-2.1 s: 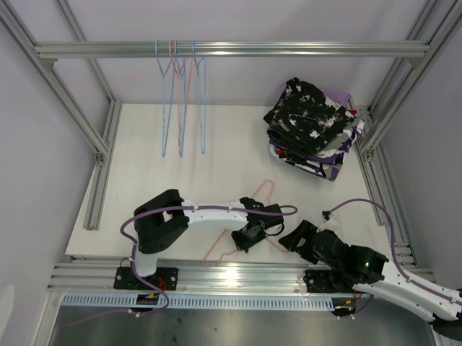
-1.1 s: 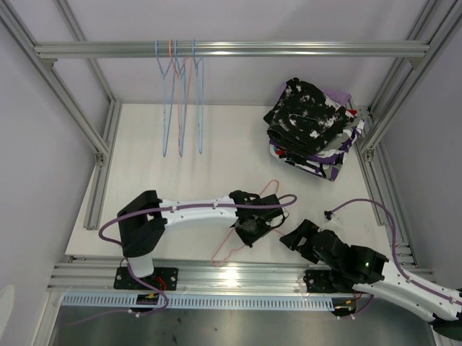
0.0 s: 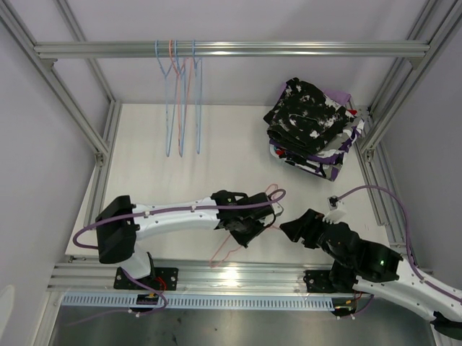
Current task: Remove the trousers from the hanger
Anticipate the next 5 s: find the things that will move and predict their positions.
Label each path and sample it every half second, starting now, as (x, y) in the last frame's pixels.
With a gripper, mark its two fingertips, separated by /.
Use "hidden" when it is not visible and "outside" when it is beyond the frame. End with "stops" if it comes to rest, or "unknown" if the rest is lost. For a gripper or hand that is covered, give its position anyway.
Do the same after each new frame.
pink wire hanger: (252, 226) (251, 228) (249, 228) (243, 226) (243, 225) (245, 224) (244, 222) (239, 221) (235, 208) (234, 197) (233, 196)
left gripper: (248, 247)/(243, 245) (248, 250)/(243, 248) (245, 251)/(241, 248) (241, 251)/(237, 249) (239, 251)/(235, 249) (238, 249)/(234, 247) (237, 249)/(232, 246) (232, 246)/(228, 243) (225, 230)/(221, 227) (224, 219)/(219, 216) (223, 219)/(218, 217)
right gripper: (279, 226)/(294, 241) (276, 220)/(291, 235) (272, 218)/(286, 234) (266, 218)/(280, 234) (263, 216)/(278, 233) (262, 214)/(279, 231) (262, 212)/(280, 230) (276, 207)/(294, 228) (290, 206)/(308, 229) (293, 208)/(310, 230) (274, 201)/(290, 220)

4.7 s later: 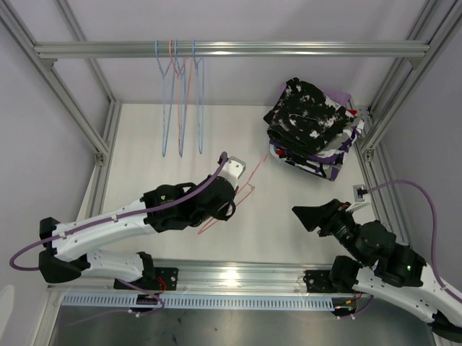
pink wire hanger: (234, 195) (232, 197) (231, 199) (231, 201) (232, 201) (250, 203) (253, 203) (249, 202) (231, 192) (219, 152) (206, 101)
left gripper: (224, 217)/(219, 215) (222, 220)/(218, 217) (222, 222)/(218, 220) (224, 224)/(219, 222) (224, 226)/(220, 223) (227, 229)/(222, 227) (228, 233)/(223, 231) (227, 231)/(222, 229) (222, 220)/(217, 218) (212, 184)/(208, 182) (201, 141)/(196, 139)
right gripper: (292, 208)/(309, 231) (265, 197)/(281, 215) (249, 190)/(263, 205) (241, 187)/(252, 198) (238, 188)/(244, 195) (241, 191)/(246, 197) (244, 191)/(248, 197) (240, 188)/(248, 197) (251, 185)/(270, 202) (269, 189)/(286, 208) (278, 188)/(291, 208)

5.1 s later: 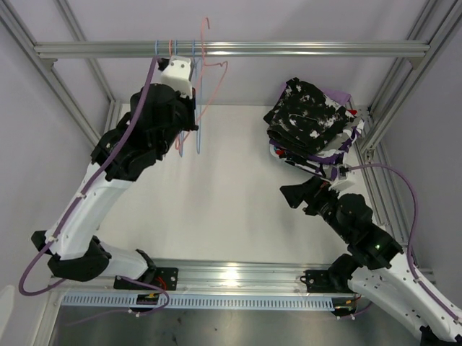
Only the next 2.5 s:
pink wire hanger: (202, 88) (209, 97) (202, 101) (200, 100) (209, 100) (199, 101)
blue wire hanger: (200, 99) (200, 99) (195, 80) (193, 100) (200, 98) (192, 99)
left gripper: (198, 129)/(193, 128) (210, 131)/(205, 130) (206, 136)/(201, 135) (202, 135)/(198, 140) (198, 136)/(195, 155) (179, 148)/(171, 176)
right gripper: (280, 188)/(292, 208) (282, 185)/(295, 200) (279, 187)/(294, 201) (277, 189)/(294, 201) (282, 178)/(297, 192) (297, 151)/(305, 167)

